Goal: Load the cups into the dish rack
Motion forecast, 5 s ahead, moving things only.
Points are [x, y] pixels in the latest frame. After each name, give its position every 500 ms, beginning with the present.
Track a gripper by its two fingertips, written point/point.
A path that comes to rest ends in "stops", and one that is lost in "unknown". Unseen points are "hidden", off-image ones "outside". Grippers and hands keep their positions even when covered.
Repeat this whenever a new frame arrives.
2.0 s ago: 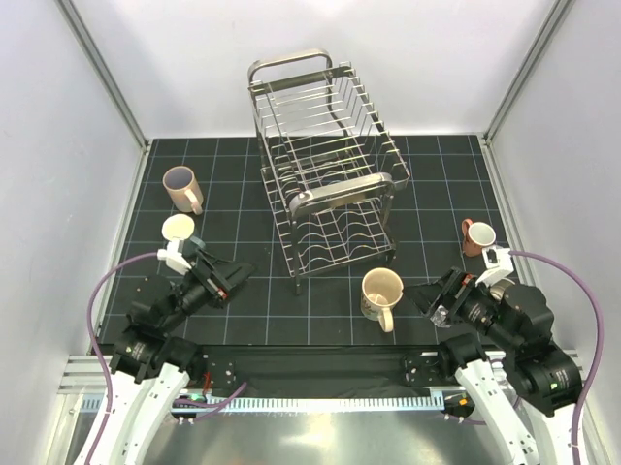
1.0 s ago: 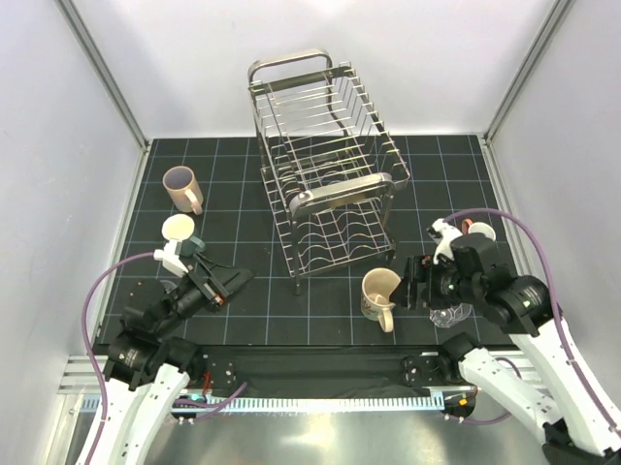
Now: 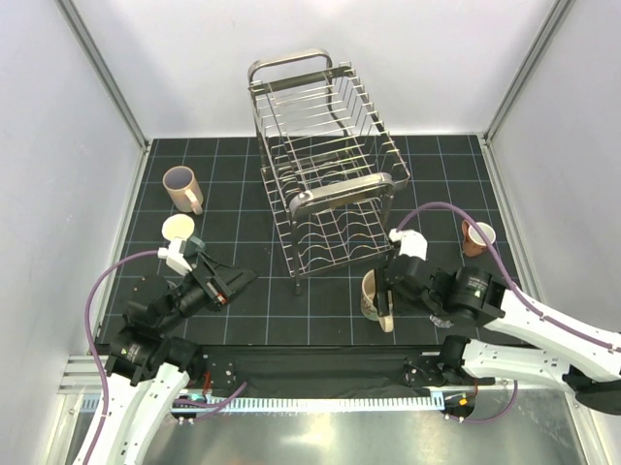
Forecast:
seashell patterned mug: [381, 296] [381, 296] [381, 297] [382, 302] [379, 300] [394, 253] [401, 196] [369, 194] [360, 190] [345, 200] [279, 206]
robot's left gripper: [247, 284]/[257, 271] [248, 285]/[258, 273] [249, 287]/[258, 274] [254, 286]/[260, 274] [250, 260]/[255, 253] [271, 197]/[275, 195] [342, 234]/[351, 241] [370, 230]/[377, 241] [367, 222]/[368, 224] [352, 230]/[353, 232] [283, 232]/[285, 234]
robot's right gripper: [376, 302]/[402, 297] [357, 297]/[374, 293] [361, 298]/[368, 296] [371, 297]/[375, 297] [379, 298]/[381, 298] [401, 253]/[402, 251] [412, 196]/[412, 194] [378, 195]/[378, 194] [374, 195]/[374, 194] [372, 202]/[373, 195] [399, 206]/[404, 198]

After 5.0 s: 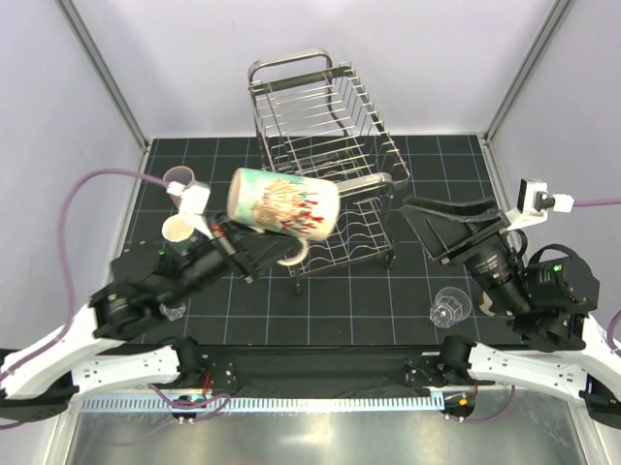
seashell patterned mug: [284, 206] [171, 192] [197, 193] [225, 195] [249, 180] [271, 166] [286, 165] [290, 165] stops
robot's left gripper: [292, 233]/[294, 235] [189, 218]/[193, 218] [204, 234]/[209, 233] [228, 215]/[231, 213] [250, 183]/[253, 182] [270, 181]/[272, 180] [284, 183]/[287, 183] [282, 184]/[285, 184] [279, 177]/[292, 177] [268, 186]/[289, 184] [258, 189]/[277, 186]
robot's right gripper: [398, 204]/[402, 196] [455, 237]/[459, 232] [436, 249]/[444, 245] [431, 255]/[441, 251] [434, 253]/[445, 251] [435, 253]/[446, 250] [440, 255]/[450, 253] [437, 255]/[448, 254] [435, 256]/[447, 255] [434, 257]/[446, 257] [436, 261]/[447, 261]

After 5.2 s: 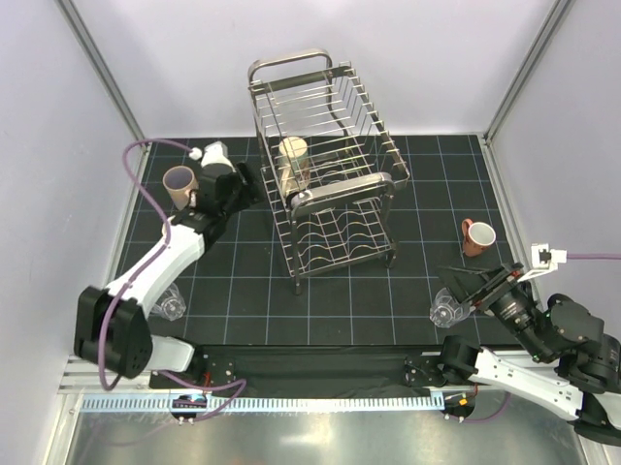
pale pink mug: [183, 189] [183, 189] [183, 189] [183, 189] [183, 190] [182, 182] [178, 156] [215, 158] [235, 170] [244, 185] [248, 192]
robot's left gripper: [239, 194]/[259, 185] [196, 196]/[222, 179] [170, 205]/[191, 185] [154, 205]/[170, 183] [160, 206]/[170, 192] [169, 196]/[169, 196] [164, 167]/[164, 167] [199, 161]/[199, 161] [224, 176]/[224, 176] [232, 184]/[232, 184] [234, 190]/[234, 190]
robot's right gripper: [434, 266]/[447, 266] [407, 293]/[422, 288] [402, 306]/[415, 300] [426, 299]/[438, 296] [445, 294]/[456, 293] [437, 297]/[449, 296] [433, 296]/[445, 294] [383, 296]/[395, 286] [318, 264]/[325, 243] [260, 239]/[269, 223] [241, 223]/[243, 221]

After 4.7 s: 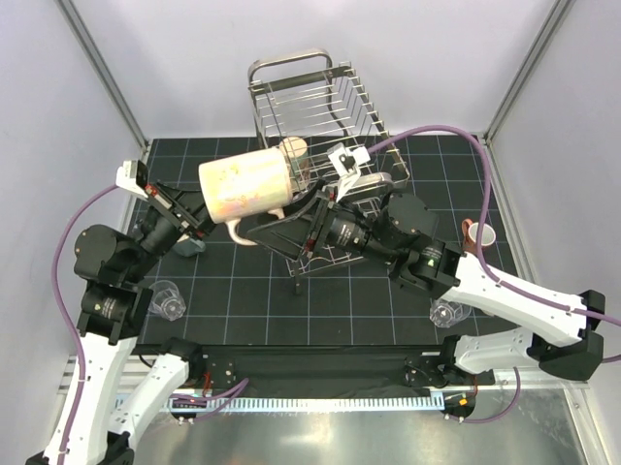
pale pink mug: [246, 188] [249, 195] [291, 187] [495, 120] [488, 159] [421, 168] [388, 177] [362, 188] [357, 191] stops
robot's left gripper: [235, 189]/[235, 189] [233, 192]/[233, 192] [239, 219]/[231, 211] [241, 231]/[240, 224] [239, 240]/[240, 233] [240, 245]/[242, 236] [241, 251]/[244, 242] [241, 254]/[245, 244] [241, 255]/[246, 245] [239, 260]/[246, 247] [234, 268]/[244, 254]
robot's right gripper: [249, 232]/[256, 219] [240, 223]/[242, 220] [292, 217]/[295, 213] [461, 145]/[470, 144] [483, 178]/[490, 180] [416, 188]/[421, 190] [389, 196]/[393, 196] [364, 207]/[368, 206] [361, 207]/[367, 204] [354, 205]/[370, 200] [374, 206]/[393, 206]

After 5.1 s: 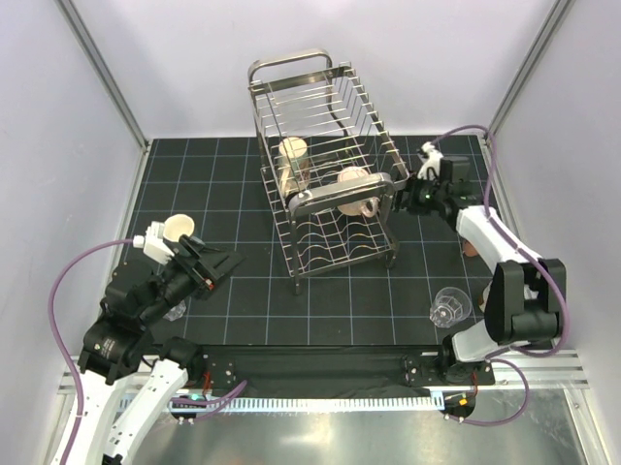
small coral mug: [477, 237] [477, 237] [477, 237] [477, 238] [475, 241] [472, 194] [467, 129] [409, 142] [349, 201] [313, 222] [313, 219]
robot's left gripper: [234, 268]/[244, 254] [234, 268]/[245, 254] [236, 270]/[247, 255] [236, 271]/[248, 256] [236, 271]/[248, 256] [239, 269]/[250, 255] [247, 232]/[253, 227] [263, 177]/[258, 188] [295, 176]/[295, 197] [305, 192]/[313, 213] [288, 203]/[296, 229]
robot's right gripper: [381, 203]/[401, 205] [450, 195]/[476, 212] [465, 216]/[489, 231] [462, 225]/[482, 235] [464, 237]/[469, 240] [463, 205]/[464, 205] [467, 126]/[467, 126] [420, 144]/[420, 144] [361, 200]/[361, 200] [321, 218]/[321, 218] [330, 214]/[330, 214]

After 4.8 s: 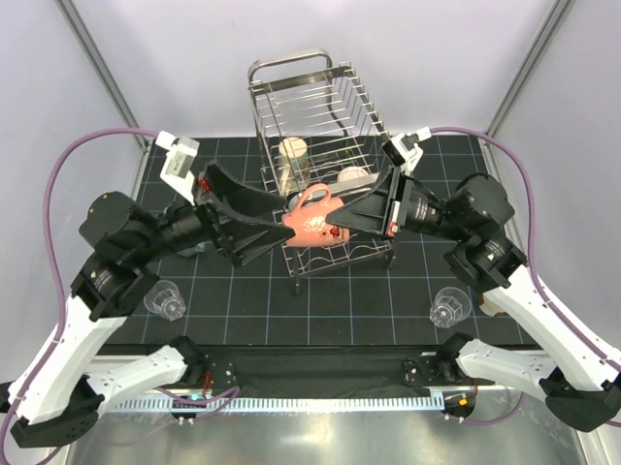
small coral mug: [315, 220] [311, 217] [307, 215] [306, 214] [310, 208] [308, 204] [309, 204] [301, 197] [302, 162] [323, 141] [330, 147]
robot's left gripper: [287, 201]/[294, 228] [297, 204]/[305, 226] [299, 206]/[306, 227] [294, 200]/[301, 218] [292, 195]/[297, 214] [300, 198]/[304, 212] [299, 197]/[303, 209] [295, 195]/[301, 206] [284, 156]/[300, 166] [311, 127]/[334, 136] [315, 143]/[338, 154]
robot's right gripper: [326, 217]/[326, 217] [324, 213]/[324, 213] [320, 209]/[319, 209] [310, 217]/[310, 217] [330, 206]/[329, 206] [323, 203]/[322, 203] [323, 203]/[322, 203] [341, 207]/[331, 207] [404, 214]/[399, 214] [461, 225]/[468, 228] [453, 240]/[466, 244]

